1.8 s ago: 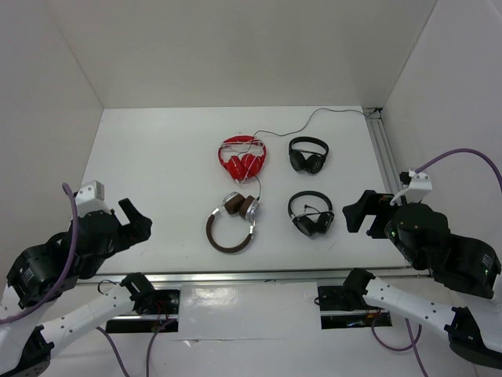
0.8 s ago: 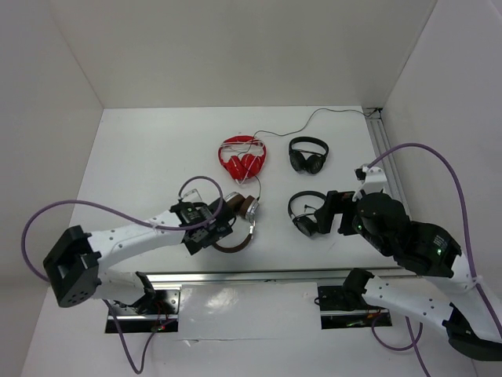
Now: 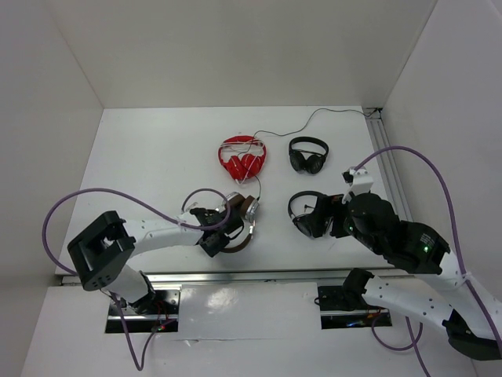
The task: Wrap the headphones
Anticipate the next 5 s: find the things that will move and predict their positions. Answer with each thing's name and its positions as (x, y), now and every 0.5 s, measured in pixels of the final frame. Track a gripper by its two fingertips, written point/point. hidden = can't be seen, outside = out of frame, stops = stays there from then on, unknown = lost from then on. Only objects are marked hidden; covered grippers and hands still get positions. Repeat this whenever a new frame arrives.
brown and silver headphones with black cable: (232, 222) (225, 211) (219, 187) (201, 164) (183, 160) (190, 170) (196, 179) (214, 205) (242, 241) (246, 248) (243, 250)
robot's left gripper: (217, 250)/(221, 247) (203, 254)/(203, 254) (170, 193)/(170, 193) (163, 163)/(163, 163) (132, 156)/(132, 156) (127, 157)/(127, 157) (122, 161)/(122, 161) (179, 188)/(179, 188) (221, 214)/(221, 214) stops
robot's right gripper: (307, 217)/(335, 212) (304, 219)/(330, 210) (300, 216)/(323, 202) (292, 208)/(314, 194) (266, 189)/(287, 175) (247, 187)/(260, 176) (257, 187)/(257, 187) (274, 173)/(274, 173) (267, 192)/(267, 192) (261, 204)/(261, 204) (257, 211)/(257, 211)

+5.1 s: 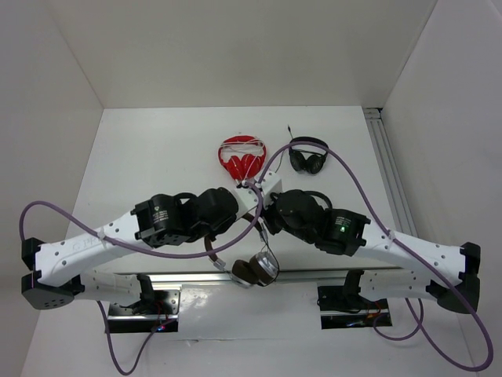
brown and silver headphones with black cable: (242, 251) (238, 251) (234, 240) (229, 224) (221, 206) (202, 190) (191, 183) (188, 182) (183, 178) (181, 173) (179, 171)
robot's left gripper: (222, 217)/(222, 217) (218, 215)/(218, 215) (215, 207)/(215, 207) (198, 196)/(198, 196) (187, 188)/(187, 188) (162, 179)/(162, 179) (152, 177)/(152, 177) (151, 177)/(151, 177) (147, 178)/(147, 178) (147, 173)/(147, 173) (143, 173)/(143, 173)
robot's right gripper: (257, 211)/(257, 211) (252, 214)/(252, 214) (255, 212)/(255, 212) (246, 210)/(253, 203) (233, 200)/(240, 194) (236, 218)/(249, 204) (237, 219)/(253, 203) (221, 201)/(236, 187) (221, 190)/(221, 190) (224, 205)/(235, 195) (217, 216)/(226, 204)

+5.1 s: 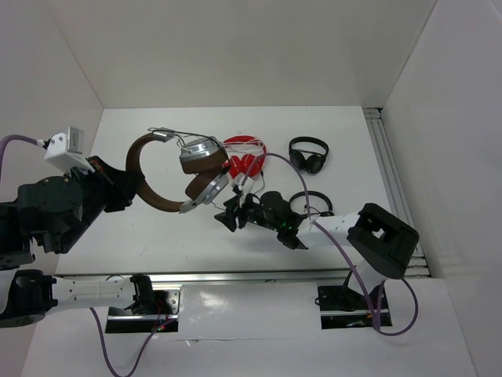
brown and silver headphones with black cable: (178, 171) (181, 172) (191, 162) (200, 157) (208, 158) (217, 175) (226, 198) (233, 209) (243, 216) (243, 222) (238, 225)
robot's left gripper: (144, 173)/(144, 173) (145, 174)/(145, 174) (137, 174)/(137, 174) (173, 158)/(173, 158) (169, 156)/(169, 156) (178, 161)/(178, 161) (193, 189)/(193, 189) (204, 208)/(204, 208) (215, 215)/(215, 215) (207, 210)/(207, 210) (203, 208)/(203, 208)
robot's right gripper: (214, 216)/(222, 204) (204, 203)/(204, 203) (213, 229)/(213, 229) (221, 248)/(221, 248) (225, 257)/(225, 257) (213, 253)/(213, 253) (221, 224)/(221, 224) (253, 196)/(253, 196) (269, 174)/(269, 174) (258, 177)/(258, 177) (246, 187)/(246, 186)

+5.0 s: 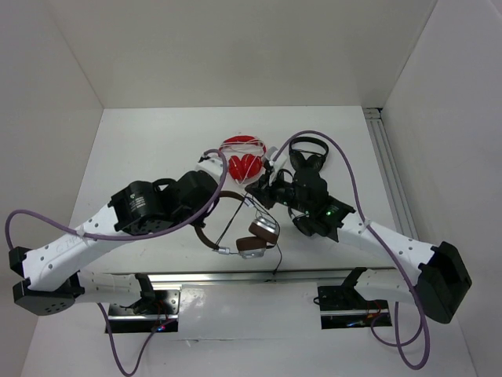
brown and silver headphones with black cable: (238, 225) (237, 223) (227, 212) (222, 211) (218, 208) (215, 204) (213, 198) (213, 174) (206, 161) (195, 174) (199, 191)
robot's left gripper: (203, 208)/(203, 208) (201, 204)/(201, 204) (188, 198)/(188, 198) (183, 198)/(183, 198) (178, 197)/(178, 197) (174, 194)/(174, 194) (171, 192)/(171, 192) (168, 178)/(168, 178) (175, 162)/(175, 162) (161, 178)/(161, 178) (167, 198)/(167, 198)
robot's right gripper: (246, 187)/(246, 186) (226, 199)/(231, 194) (226, 216)/(230, 212) (227, 227)/(232, 222) (232, 231)/(236, 226) (235, 235)/(239, 232) (235, 239)/(236, 239) (231, 252)/(232, 251) (208, 265)/(209, 264) (205, 272)/(206, 270) (220, 233)/(221, 232)

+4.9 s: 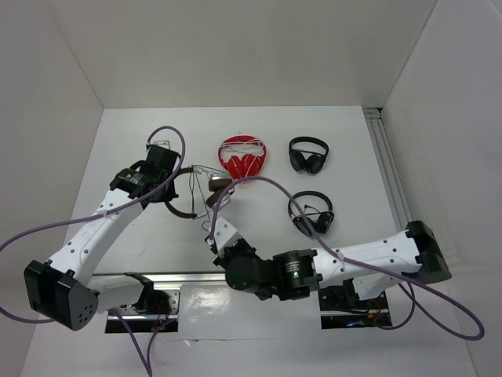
brown and silver headphones with black cable: (199, 192) (198, 187) (192, 177) (203, 187) (215, 219) (228, 239) (225, 238) (231, 231) (218, 202) (192, 199) (184, 209)
robot's left gripper: (166, 194)/(166, 194) (166, 193)/(166, 193) (161, 182)/(161, 182) (168, 191)/(168, 191) (185, 211)/(185, 211) (199, 227)/(199, 227) (191, 223)/(191, 223) (196, 216)/(196, 216) (181, 198)/(181, 198) (161, 209)/(161, 209) (156, 231)/(156, 231)
robot's right gripper: (219, 240)/(220, 239) (215, 233)/(216, 232) (202, 259)/(203, 257) (192, 241)/(193, 239) (212, 207)/(213, 206) (233, 189)/(234, 187) (239, 193)/(240, 192) (244, 190)/(253, 183) (264, 187)/(283, 180) (270, 197)/(293, 191) (260, 219)/(283, 209)

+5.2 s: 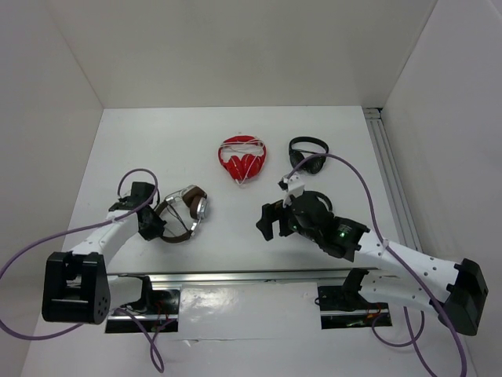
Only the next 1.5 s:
robot's left gripper: (160, 233)/(160, 233) (148, 220)/(167, 203) (122, 202)/(146, 188) (112, 233)/(140, 226)
robot's right gripper: (257, 224)/(280, 213) (252, 222)/(276, 210) (265, 214)/(288, 202) (323, 199)/(343, 189)

